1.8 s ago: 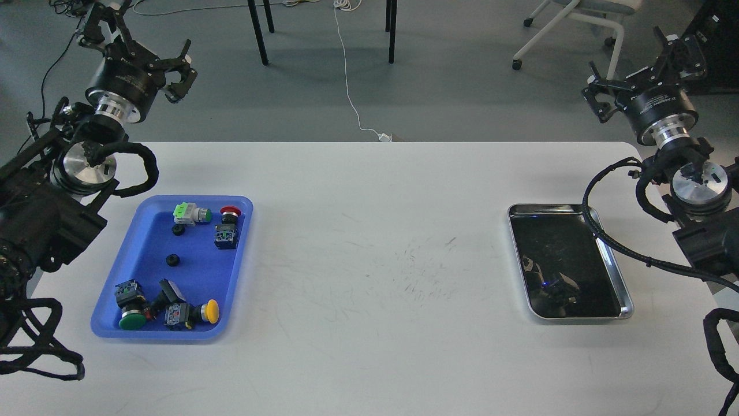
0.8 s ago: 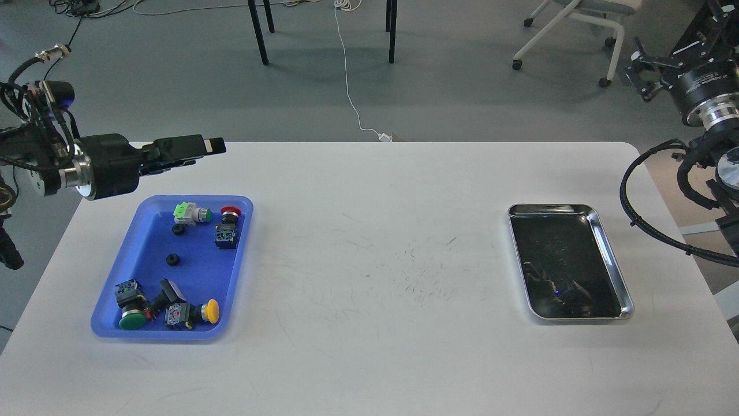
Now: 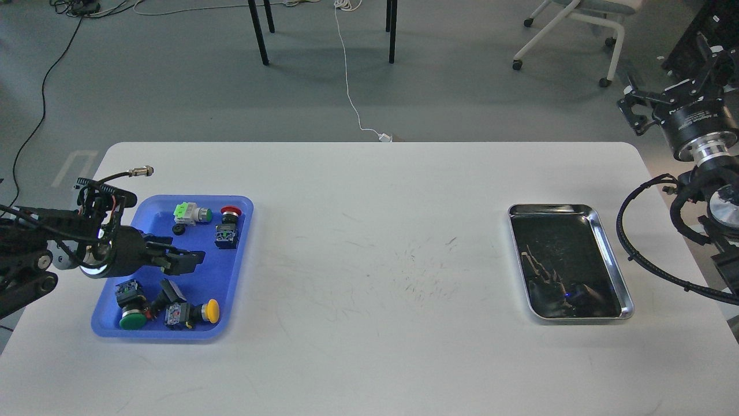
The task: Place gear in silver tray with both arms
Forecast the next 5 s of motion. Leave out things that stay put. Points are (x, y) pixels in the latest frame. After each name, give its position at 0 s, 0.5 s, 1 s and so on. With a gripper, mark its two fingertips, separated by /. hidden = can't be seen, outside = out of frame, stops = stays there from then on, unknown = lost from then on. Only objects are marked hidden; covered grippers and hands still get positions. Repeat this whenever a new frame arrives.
small black gear: hidden (173, 260) (173, 260) (173, 260) (196, 229) (292, 227) (389, 264) (413, 290) stops
robot's left gripper: (197, 258)/(166, 246) (189, 256)/(160, 246) (184, 261)/(165, 255) (179, 262)/(170, 259) (180, 240)/(172, 237) (308, 203)/(301, 199) (401, 277)/(395, 269) (419, 298)/(413, 289) (419, 284)/(408, 271) (358, 100)/(346, 124) (187, 21)/(225, 70)
robot's right gripper: (696, 47)/(631, 76) (694, 55)/(629, 83) (695, 54)/(630, 82) (697, 54)/(632, 81) (698, 53)/(633, 81) (713, 29)/(644, 61) outside/(572, 3) outside/(524, 9) outside/(537, 31) outside/(548, 10) outside/(422, 41)

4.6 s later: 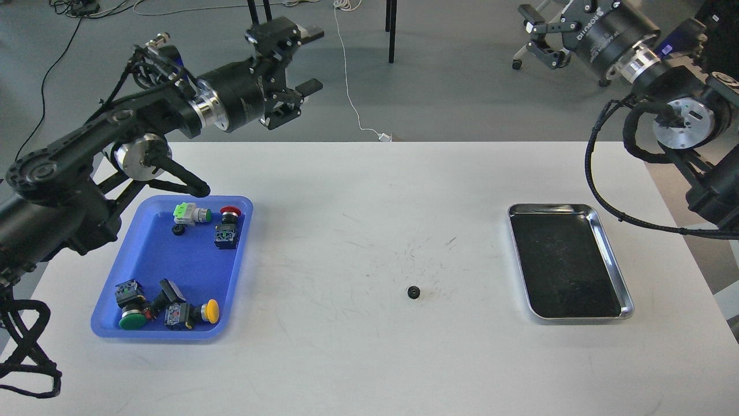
small black gear: (413, 292) (413, 292) (413, 292) (413, 292) (413, 292) (412, 289) (406, 284) (400, 288) (400, 296) stops
robot's left gripper: (307, 32)/(311, 73) (166, 23)/(208, 72) (148, 33)/(191, 81) (151, 43)/(194, 90) (151, 49)/(192, 96) (144, 51)/(186, 98) (145, 55)/(187, 101) (148, 59)/(189, 105) (151, 61)/(191, 107) (145, 64)/(185, 109) (140, 66)/(181, 112)
robot's right gripper: outside/(516, 3) (362, 42)/(390, 81) (350, 244)/(384, 219) (398, 289)/(422, 266) (410, 299)/(424, 283) (416, 297)/(425, 287) (411, 296)/(421, 285) (401, 282)/(411, 272) (390, 295)/(401, 286) (391, 300)/(401, 291) (397, 305)/(406, 296)

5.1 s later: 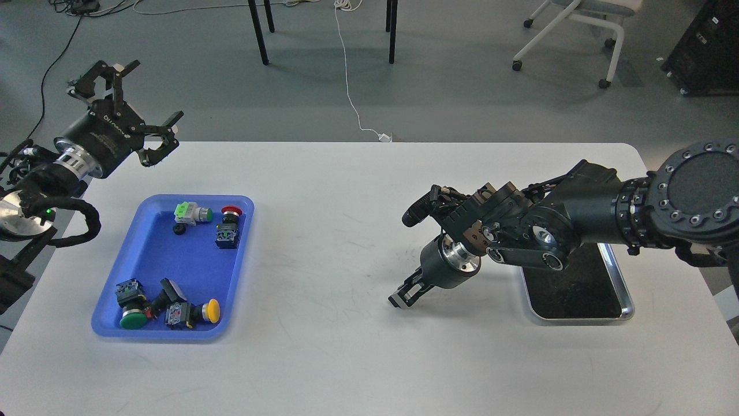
small black gear: (402, 302) (417, 290) (453, 257) (547, 296) (566, 291) stops
robot's left gripper: (139, 67)/(179, 113) (138, 69)/(178, 115) (139, 69)/(180, 114) (146, 70)/(186, 115) (144, 69)/(184, 114) (175, 71)/(185, 120) (210, 180)/(177, 191) (199, 246)/(165, 231) (187, 239)/(154, 228) (188, 227)/(154, 221) (192, 227)/(167, 223)
robot's right gripper: (399, 306)/(407, 298) (398, 285)/(404, 280) (449, 251)/(454, 245) (554, 282)/(559, 277) (565, 282)/(572, 275) (489, 129)/(515, 131) (495, 8)/(477, 58) (542, 87)/(495, 124) (540, 94)/(493, 130) stops

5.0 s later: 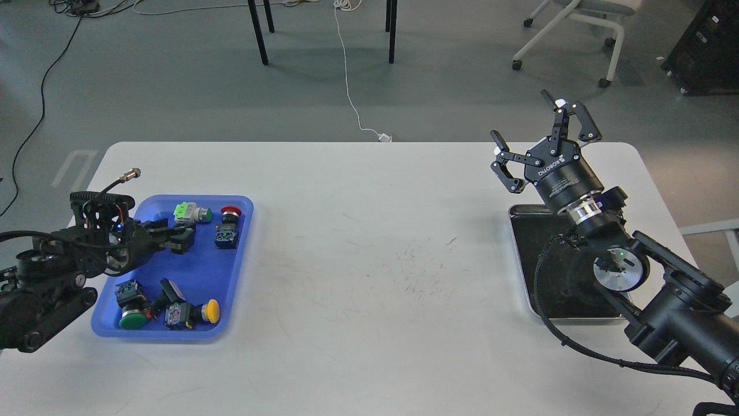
small black gear: (178, 229) (178, 229) (178, 229) (178, 229) hidden hidden hidden hidden (427, 277) stops
robot's left gripper: (192, 227)/(167, 223) (193, 229)/(171, 226) (191, 229)/(174, 227) (188, 229)/(177, 227) (186, 222)/(175, 220) (273, 200)/(263, 197) (398, 251)/(390, 243) (437, 284)/(429, 275) (439, 269)/(424, 258) (365, 119)/(353, 143) (203, 16)/(241, 62)
robot's right gripper: (542, 94)/(495, 130) (542, 93)/(495, 130) (543, 88)/(496, 126) (545, 82)/(498, 120) (550, 82)/(503, 120) (579, 50)/(527, 92) outside/(517, 14) outside/(492, 33) (572, 1)/(522, 51) (600, 13)/(562, 72) (456, 135)/(480, 157)

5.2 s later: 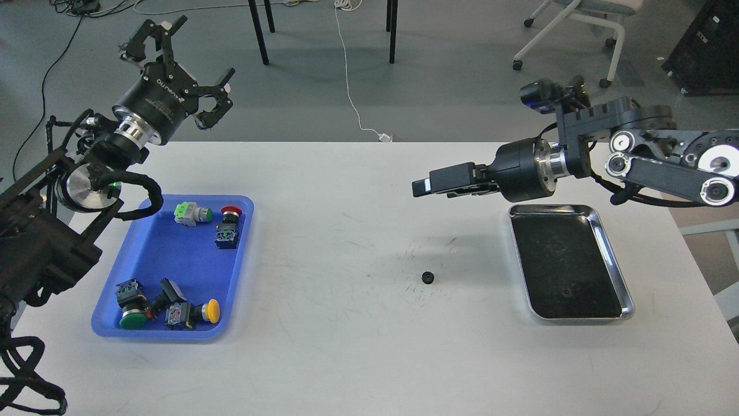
small black gear: (427, 277) hidden hidden hidden hidden hidden hidden (554, 261) stops
robot's left gripper: (188, 24)/(231, 69) (178, 48)/(220, 93) (172, 46)/(215, 91) (170, 45)/(213, 90) (166, 45)/(209, 90) (162, 43)/(205, 89) (163, 45)/(206, 91) (160, 41)/(204, 87) (156, 39)/(200, 85) (177, 45)/(221, 88) (173, 50)/(220, 89)
robot's right gripper: (416, 190)/(448, 192) (410, 288)/(432, 256) (408, 293)/(422, 268) (417, 296)/(429, 272) (421, 293)/(427, 282) (468, 233)/(472, 226) (558, 254)/(563, 248) (544, 234)/(558, 220) (465, 50)/(491, 70) outside/(517, 32) (634, 48)/(576, 78)

